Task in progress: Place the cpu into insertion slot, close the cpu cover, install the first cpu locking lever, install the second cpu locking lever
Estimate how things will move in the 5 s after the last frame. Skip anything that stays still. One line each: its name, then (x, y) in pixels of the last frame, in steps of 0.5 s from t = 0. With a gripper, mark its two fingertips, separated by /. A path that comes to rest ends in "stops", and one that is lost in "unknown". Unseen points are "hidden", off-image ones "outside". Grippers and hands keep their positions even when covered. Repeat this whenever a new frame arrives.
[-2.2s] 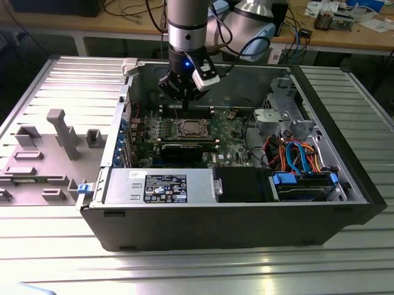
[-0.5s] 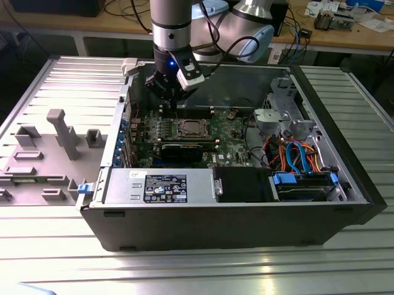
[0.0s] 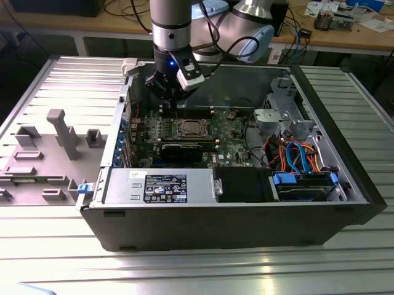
metal CPU locking lever: (176, 113) (176, 113) (176, 113) (176, 113) (176, 113) (180, 113) (187, 113) stops
gripper: (174, 110)/(173, 110) (169, 110)/(169, 110) (169, 108)/(169, 108) (169, 107)/(169, 107) (170, 106)/(170, 106) (173, 106)/(173, 106) (178, 106)/(178, 106) (182, 107)/(182, 107) stops

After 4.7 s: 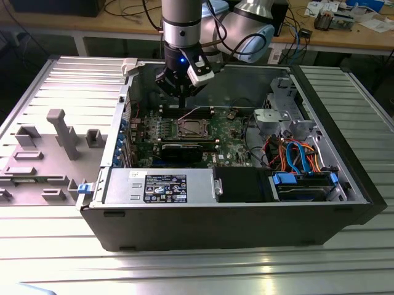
gripper: (182, 107)/(182, 107) (183, 107)/(182, 107) (184, 108)/(184, 108) (185, 110)/(185, 110) (185, 110)/(185, 110) (186, 110)/(186, 110) (187, 110)/(187, 110) stops

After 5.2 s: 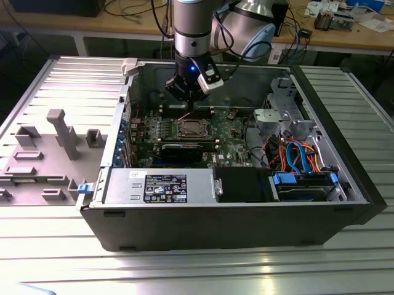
gripper: (190, 110)/(190, 110) (190, 110)/(190, 110) (190, 110)/(190, 110) (191, 110)/(191, 110) (192, 110)/(192, 110) (192, 110)/(192, 110) (193, 110)/(193, 110) (194, 111)/(194, 111) (196, 112)/(196, 112) (198, 114)/(197, 114) (198, 116)/(198, 116)

